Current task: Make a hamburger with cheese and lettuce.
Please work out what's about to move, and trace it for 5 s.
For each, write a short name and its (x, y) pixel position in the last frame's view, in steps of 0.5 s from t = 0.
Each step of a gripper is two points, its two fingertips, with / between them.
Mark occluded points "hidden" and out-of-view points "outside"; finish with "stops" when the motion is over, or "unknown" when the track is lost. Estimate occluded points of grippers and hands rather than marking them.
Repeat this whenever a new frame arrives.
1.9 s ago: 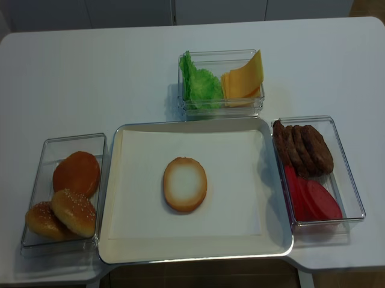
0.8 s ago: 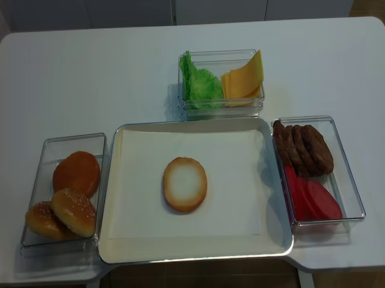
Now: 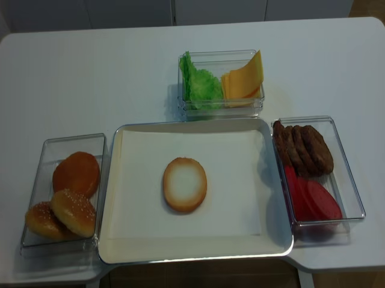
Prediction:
green lettuce leaf: (190, 77) (190, 77) (190, 77) (190, 77) (190, 77) (189, 77) (188, 76) (194, 61) (203, 39) (218, 98) (213, 140)
black robot gripper: outside (322, 60)/(327, 49) (242, 46)/(246, 37) (193, 47)/(198, 41) (184, 56)/(192, 52) (184, 61)/(191, 59) (185, 62)/(188, 59) (191, 42)/(194, 39) (200, 17)/(202, 14) (213, 75)/(216, 72) (205, 120)/(208, 116)

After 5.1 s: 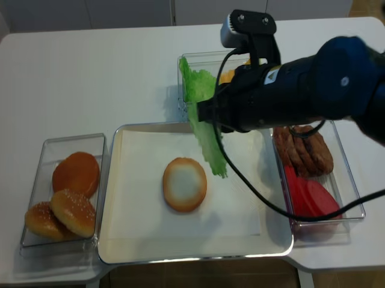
green lettuce leaf: (208, 139) (203, 151) (208, 146) (208, 141) (202, 160) (197, 168) (193, 174) (188, 176) (178, 184) stops
black robot gripper: (199, 120)/(201, 116) (188, 139)/(191, 135) (194, 143)/(195, 139) (194, 141)/(195, 137) (185, 147)/(187, 143) (179, 147)/(181, 144) (175, 148)/(177, 145) (173, 151)/(175, 148) (169, 156)/(180, 152) (179, 152)/(189, 149) (233, 147)/(242, 144)

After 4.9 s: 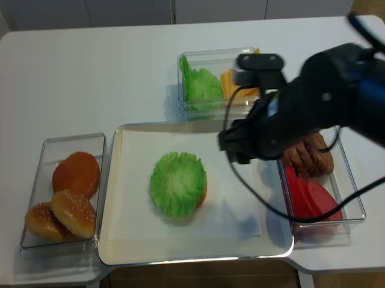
black robot gripper: (221, 149)/(230, 148) (298, 132)/(304, 125) (349, 122)/(353, 111) (366, 149)/(369, 137) (380, 185)/(382, 171) outside outside outside outside outside outside

